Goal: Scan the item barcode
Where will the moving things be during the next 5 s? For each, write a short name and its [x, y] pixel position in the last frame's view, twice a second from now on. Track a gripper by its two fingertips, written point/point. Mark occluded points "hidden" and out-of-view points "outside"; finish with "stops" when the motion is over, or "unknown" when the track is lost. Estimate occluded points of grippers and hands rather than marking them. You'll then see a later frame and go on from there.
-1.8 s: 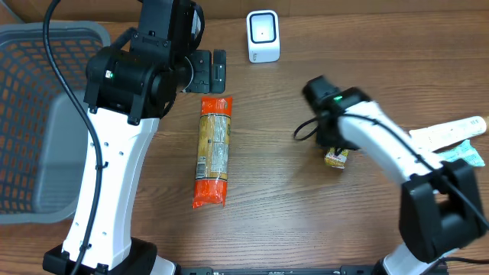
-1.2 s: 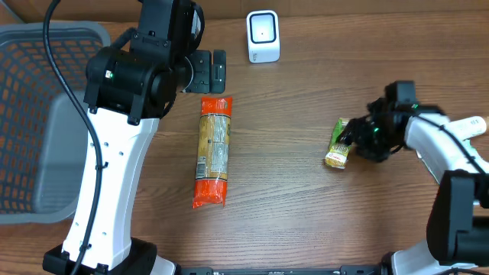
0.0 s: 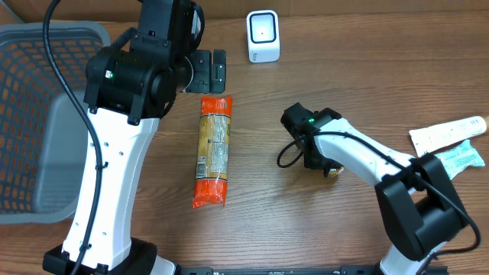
green snack packet: [333, 152] [321, 156] [313, 158] [312, 157] [311, 157] [308, 157] [301, 157] [294, 136] [287, 115] [280, 92] [288, 45]
robot's right gripper: [338, 163]/[342, 163] [322, 168]/[334, 165] [303, 175]/[323, 170] [317, 141]/[354, 148] [300, 172]/[331, 178] [299, 172]/[319, 177] [300, 175]/[315, 179] [302, 180]/[304, 180] [286, 143]/[288, 143] [277, 115]/[278, 115] [297, 67]/[299, 66]

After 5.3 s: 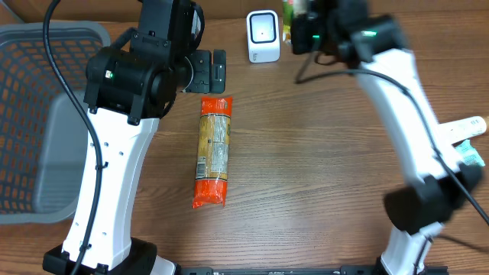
green snack packet: [293, 14] [270, 8] [266, 11] [270, 17] [276, 29] [284, 43] [350, 77] [419, 112] [424, 114] stops
robot's right gripper: [296, 31]/[299, 31] [292, 20]/[294, 18] [300, 21]/[301, 19] [292, 30]/[292, 28] [292, 40]/[293, 39] [293, 67]/[295, 65] [383, 95]/[384, 96] [418, 114]/[422, 122] [389, 105]/[414, 131] [300, 95]/[330, 106] [220, 136]/[249, 135]

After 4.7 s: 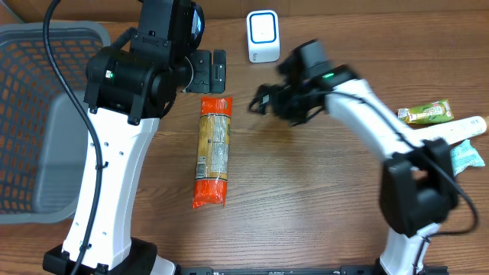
spaghetti pack with orange ends: [213, 151] [213, 151] [213, 151] [228, 151] [290, 154] [303, 165] [304, 166] [310, 169] [314, 172] stops
robot's right gripper: [250, 114]/[280, 117] [211, 136]/[238, 132] [217, 131]/[231, 131] [231, 134]/[235, 134] [312, 146]/[322, 149] [313, 145]/[335, 146] [286, 119]/[308, 111] [278, 132]/[301, 124] [330, 138]/[357, 137] [321, 124]/[348, 123] [297, 187]/[321, 180]

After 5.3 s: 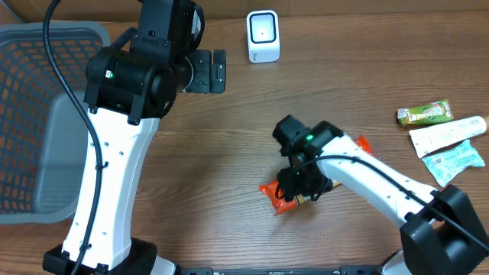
spaghetti pack with orange ends: [317, 174] [321, 173] [319, 152] [319, 147] [317, 149] [309, 156] [301, 163] [294, 166] [283, 171] [282, 164] [281, 134]
robot's right gripper: [291, 202]/[315, 194] [285, 216]/[308, 207] [270, 167]/[297, 155] [303, 127]/[336, 121] [337, 146]/[363, 139] [329, 162]/[350, 158] [297, 166]/[318, 166] [288, 167]/[312, 171] [293, 181]/[295, 181] [294, 173]/[295, 173] [286, 138]/[287, 138]

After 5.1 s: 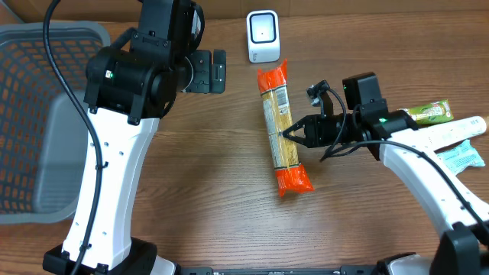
spaghetti pack with orange ends: [280, 128] [280, 107] [285, 122] [289, 137] [295, 145] [305, 142] [288, 147] [287, 147] [287, 147] [282, 149] [282, 148]
robot's right gripper: [285, 136]/[285, 136] [287, 122]/[287, 122] [292, 117]/[292, 117] [303, 134]/[303, 134] [297, 150]/[297, 150] [323, 138]/[323, 138] [268, 162]/[276, 158] [274, 154]/[296, 144] [291, 155]/[319, 148] [279, 170]/[298, 163] [284, 173]/[288, 172]

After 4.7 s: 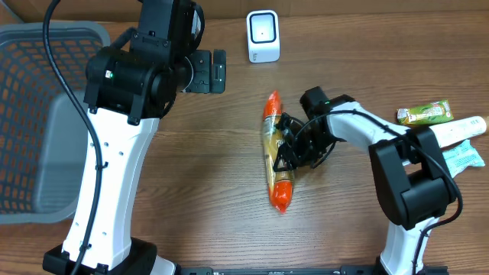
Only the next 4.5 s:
spaghetti pack with orange ends: [277, 151] [286, 147] [297, 145] [297, 145] [297, 144] [296, 145] [289, 109] [294, 53] [285, 33] [276, 36]
robot's right gripper: [278, 174]/[287, 170] [295, 164]/[300, 163] [293, 164]/[319, 153] [290, 149]/[324, 142] [292, 168]/[320, 161] [301, 166]/[304, 166] [293, 126]/[298, 125] [301, 59]/[305, 58] [299, 41]/[303, 38] [292, 55]/[295, 52]

